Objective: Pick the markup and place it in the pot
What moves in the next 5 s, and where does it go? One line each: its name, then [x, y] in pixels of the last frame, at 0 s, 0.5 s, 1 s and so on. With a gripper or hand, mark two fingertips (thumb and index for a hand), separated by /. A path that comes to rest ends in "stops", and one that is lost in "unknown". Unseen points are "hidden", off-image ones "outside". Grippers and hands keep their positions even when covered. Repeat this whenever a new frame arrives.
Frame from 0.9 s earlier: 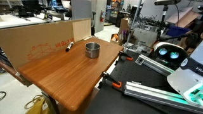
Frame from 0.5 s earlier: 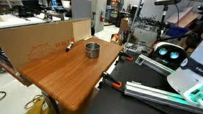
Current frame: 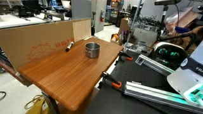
white VR controller: [171, 21] [192, 2] [183, 9] [173, 19] [171, 28] [172, 35] [175, 41] [177, 44] [177, 46] [176, 42] [175, 38]
human hand: [170, 22]/[166, 23] [191, 2]/[187, 2] [183, 9]/[177, 11] [174, 18]/[167, 22] [172, 29]/[166, 32] [172, 37]/[166, 39] outside outside outside outside outside
gripper: outside outside [117, 3]/outside [97, 12]/[82, 3] [83, 23]/[66, 17] [81, 33]/[65, 31] [78, 41]/[64, 41] [76, 45]/[63, 46] [75, 47]/[63, 48] [69, 47]/[64, 47] [69, 47]/[66, 47]

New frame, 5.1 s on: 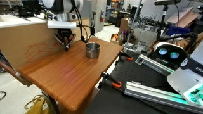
black and white marker: [67, 46] [68, 43] [73, 44] [84, 43] [89, 40] [94, 41] [96, 43] [94, 46] [94, 49] stops
white VR controller: [175, 38] [182, 30] [189, 24] [190, 19] [194, 19] [190, 24] [186, 30] [184, 32] [184, 30] [190, 18] [187, 21]
human hand: outside [180, 29]/[174, 30] [187, 25]/[181, 26] [188, 20]/[182, 20] [192, 20]/[186, 20] [188, 25]/[182, 26] [183, 31]/[178, 32] [182, 34]/[177, 34] [183, 32]/[177, 32] [188, 20]/[182, 20] [185, 23]/[179, 23]
gripper: [69, 47]/[66, 47] [70, 44]/[67, 44] [74, 44]/[71, 45] [87, 44]/[84, 45] [90, 40]/[88, 41] [98, 43]/[96, 44] [98, 43]/[96, 44] [95, 47]/[92, 48] [97, 44]/[88, 47] [96, 39]/[85, 42] [98, 34]/[86, 36]

